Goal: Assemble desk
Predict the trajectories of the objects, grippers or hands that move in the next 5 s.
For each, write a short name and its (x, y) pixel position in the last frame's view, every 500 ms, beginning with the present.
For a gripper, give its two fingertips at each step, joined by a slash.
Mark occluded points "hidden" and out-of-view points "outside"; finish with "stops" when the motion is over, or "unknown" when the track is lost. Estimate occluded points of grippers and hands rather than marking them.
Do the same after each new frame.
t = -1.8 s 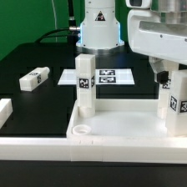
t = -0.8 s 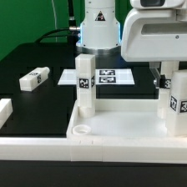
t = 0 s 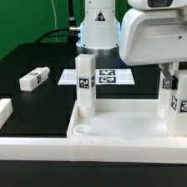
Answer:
gripper: (175, 88)/outside (175, 88)/outside (175, 87)/outside (178, 86)/outside (176, 85)/outside (165, 84)/outside (167, 87)/outside (165, 90)/outside (171, 89)/outside (173, 88)/outside (172, 86)/outside

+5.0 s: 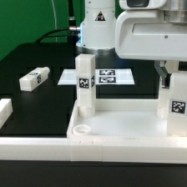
white desk top: (130, 123) (130, 123) (130, 123) (130, 123) (130, 123) (130, 123) (130, 123) (129, 122) (126, 120) (122, 120) (126, 119)
white desk leg: (179, 104) (180, 104) (180, 104) (180, 104) (180, 104) (180, 104) (180, 104) (179, 104) (174, 104) (169, 103) (176, 97)
white desk leg: (86, 85) (86, 85) (86, 85) (86, 85) (86, 85) (86, 85) (86, 85) (86, 84) (87, 81) (86, 81) (78, 86)
white desk leg: (168, 87) (168, 87) (168, 87) (168, 87) (168, 87) (168, 87) (168, 87) (167, 86) (168, 86) (165, 85) (157, 81)
gripper: (172, 86)/outside (175, 85)/outside (162, 81)/outside (161, 85)/outside (168, 88)/outside (169, 92)/outside (176, 90)/outside (172, 89)/outside (167, 89)/(185, 90) (156, 87)/(181, 91) (145, 66)/(185, 70)

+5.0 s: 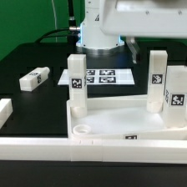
gripper: (145, 66)/(185, 70) (100, 43)/(139, 44) (100, 44)/(138, 44) (34, 38)/(68, 36) (32, 41)/(66, 39) (7, 71)/(34, 72) (7, 73)/(33, 74) (15, 78)/(38, 80) (10, 77)/(34, 79) (11, 78)/(34, 79) (15, 79)/(38, 80)

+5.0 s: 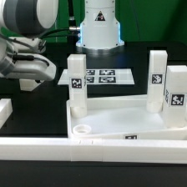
white desk leg: (34, 79) (34, 79) (35, 79) (38, 73) (43, 63) (43, 61) (39, 62) (36, 64) (33, 66) (36, 68) (56, 75)
gripper: (15, 79)/(38, 80) (18, 80)/(40, 81) (20, 82)/(33, 83) (24, 80)/(35, 81) (31, 63)/(42, 63) (29, 61)/(41, 61) (25, 57)/(38, 57) (23, 51)/(37, 50) (25, 44)/(40, 44) (24, 45)/(39, 45) (44, 49)/(62, 50)

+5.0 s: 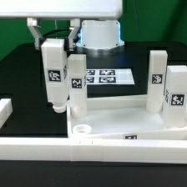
white desk leg: (56, 75) (61, 78) (71, 83) (80, 88) (81, 93) (82, 97) (81, 98) stops
gripper: (44, 49)/(62, 50) (57, 52)/(76, 52) (67, 57)/(87, 57) (72, 62)/(91, 62) (73, 67)/(92, 68) (74, 73)/(92, 74) (73, 73)/(92, 75) (62, 73)/(102, 75) (55, 64)/(97, 67) (57, 58)/(100, 59) (58, 71)/(100, 71)

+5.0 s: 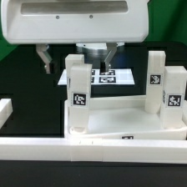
gripper: (58, 71)/(100, 71) (61, 77)/(94, 77) (68, 78)/(87, 78) (70, 77)/(87, 79) (71, 77)/(82, 81) (73, 76)/(77, 81) (71, 74)/(86, 85) (66, 76)/(100, 82) (64, 78)/(105, 79) (59, 80)/(100, 78) (70, 80)/(89, 79)

